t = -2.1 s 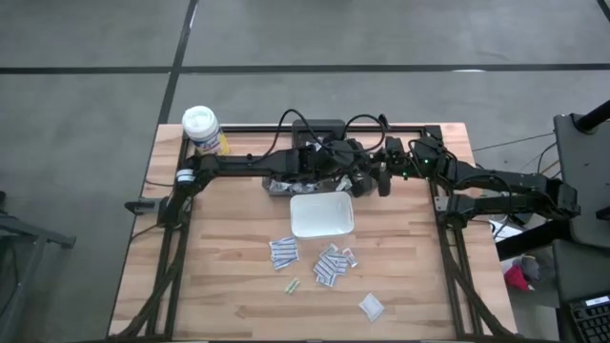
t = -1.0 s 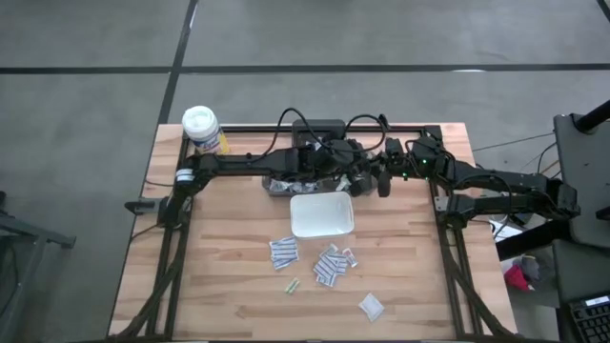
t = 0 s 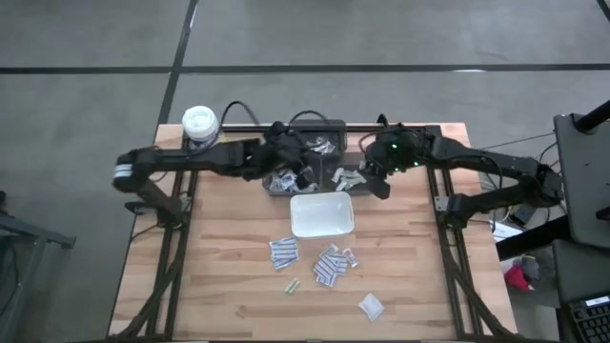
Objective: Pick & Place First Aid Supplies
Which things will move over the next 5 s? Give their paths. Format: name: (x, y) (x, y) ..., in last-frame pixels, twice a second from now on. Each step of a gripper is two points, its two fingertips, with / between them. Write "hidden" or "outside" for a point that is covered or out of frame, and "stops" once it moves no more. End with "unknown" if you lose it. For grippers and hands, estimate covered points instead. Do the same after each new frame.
green and white sachet: (363, 166) (351, 167) (346, 169) (345, 172) stops
robot's left gripper: (309, 145)/(313, 151) (282, 157)/(286, 163) (269, 167)/(272, 173) (264, 172)/(267, 177) (264, 172)/(267, 177) (267, 176)/(269, 182) (269, 186)/(271, 192) (273, 204)/(275, 211) (285, 239)/(287, 246) (289, 273)/(292, 279) (289, 279)/(292, 285)
robot's right gripper: (358, 172)/(358, 172) (349, 170)/(349, 170) (347, 177)/(347, 177) (351, 180)/(351, 180) (352, 181)/(352, 178) (354, 169)/(354, 165) (365, 159)/(365, 155) (382, 166)/(382, 162) (387, 171)/(387, 168) (382, 178)/(382, 174) (381, 179)/(381, 176)

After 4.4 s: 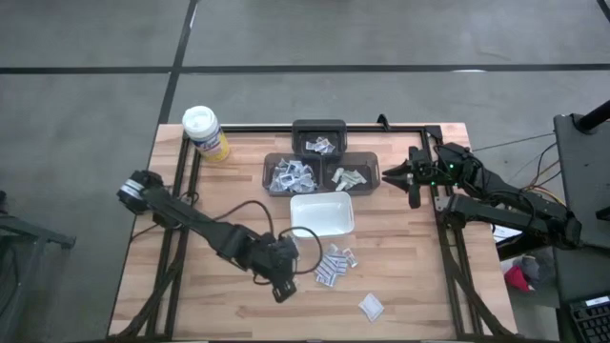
robot's left gripper: (289, 268)/(291, 274) (289, 279)/(292, 285) (287, 280)/(291, 285) (287, 283)/(291, 288) (285, 283)/(290, 288) (280, 282)/(285, 285) (279, 282)/(279, 282) (287, 280)/(287, 280) (292, 276)/(292, 276) (285, 281)/(290, 285) (282, 279)/(289, 284)

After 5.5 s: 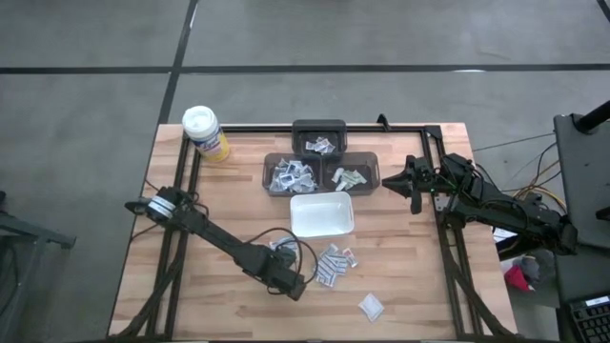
robot's left gripper: (283, 280)/(288, 283) (285, 280)/(286, 281) (265, 275)/(266, 276) (283, 275)/(285, 276) (284, 275)/(293, 281) (279, 274)/(287, 279) (278, 276)/(281, 278) (290, 278)/(290, 279) (332, 244)/(332, 244) (350, 192)/(350, 192) (344, 160)/(344, 160)
robot's right gripper: (382, 183)/(382, 181) (382, 183)/(382, 181) (382, 183)/(382, 181) (382, 183)/(382, 181) (382, 183)/(382, 181) (382, 183)/(382, 181) (382, 183)/(382, 181) (382, 183)/(382, 181) (387, 194)/(386, 192) (387, 187)/(385, 182) (362, 166)/(362, 159)

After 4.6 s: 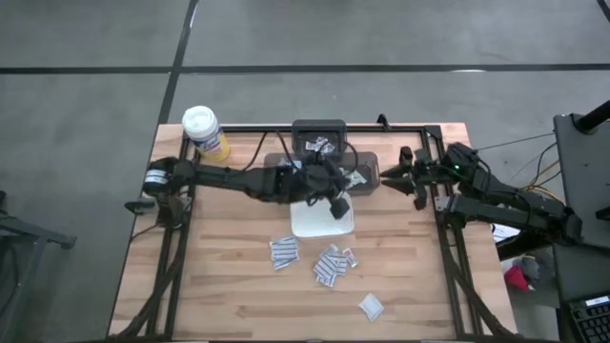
green and white sachet: (344, 172) (344, 162) (344, 151) (342, 145) (338, 143) (338, 143) (338, 143) (338, 143) (344, 148) (354, 161) (353, 169)
robot's left gripper: (349, 183)/(349, 183) (343, 158)/(343, 158) (334, 148)/(334, 148) (334, 146)/(334, 146) (333, 145)/(333, 145) (334, 145)/(334, 145) (334, 146)/(334, 146) (331, 142)/(335, 150) (313, 144)/(318, 155) (293, 157)/(300, 167) (269, 163)/(278, 171)
robot's right gripper: (382, 182)/(380, 176) (357, 161)/(357, 153) (342, 150)/(343, 144) (337, 146)/(339, 140) (337, 144)/(338, 141) (337, 144)/(337, 143) (337, 145)/(337, 145) (338, 144)/(338, 144) (348, 145)/(348, 145) (358, 159)/(358, 159) (356, 170)/(356, 170)

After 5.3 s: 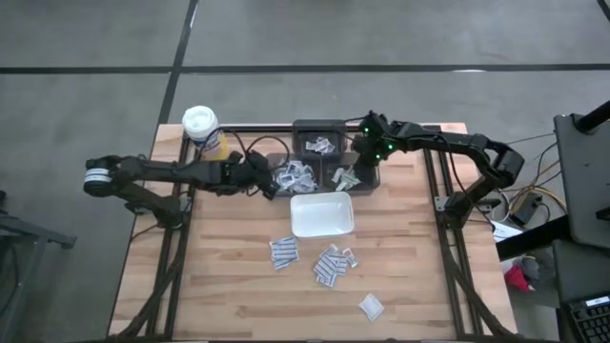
green and white sachet: (350, 171) (340, 171) (339, 170) (339, 168) (337, 171) (336, 173) stops
robot's left gripper: (262, 166)/(271, 173) (262, 167)/(271, 175) (261, 167)/(270, 175) (263, 166)/(272, 174) (264, 166)/(272, 173) (263, 166)/(272, 173) (264, 166)/(272, 174) (265, 170)/(274, 178) (271, 187)/(278, 195) (273, 207)/(280, 216) (269, 213)/(276, 222)
robot's right gripper: (352, 169)/(352, 169) (344, 165)/(344, 165) (346, 165)/(346, 165) (342, 162)/(342, 162) (343, 163)/(343, 163) (343, 171)/(343, 170) (349, 166)/(351, 163) (361, 169)/(363, 166) (381, 213)/(381, 210) (384, 256)/(383, 253) (372, 263)/(372, 260)

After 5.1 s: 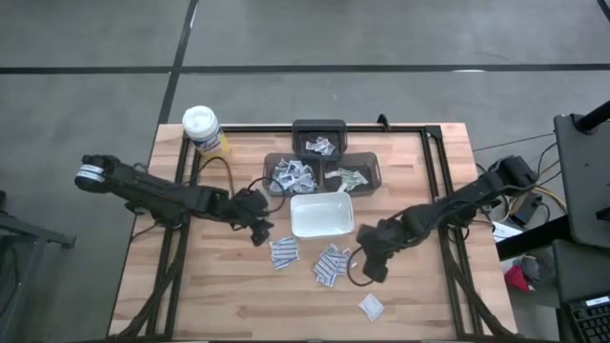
white packet with red print: (350, 257) (350, 257) hidden hidden hidden hidden (363, 250) (355, 245) (342, 237) (330, 230) (329, 190)
robot's left gripper: (268, 215)/(273, 224) (259, 218)/(259, 229) stops
robot's right gripper: (367, 262)/(369, 259) (356, 253)/(361, 248) (354, 258)/(360, 254) (353, 264)/(359, 260) (355, 261)/(358, 259) (360, 259)/(360, 258) (374, 259)/(374, 259) (380, 257)/(380, 257) (347, 254)/(347, 254) (334, 242)/(334, 242) (330, 187)/(330, 187)

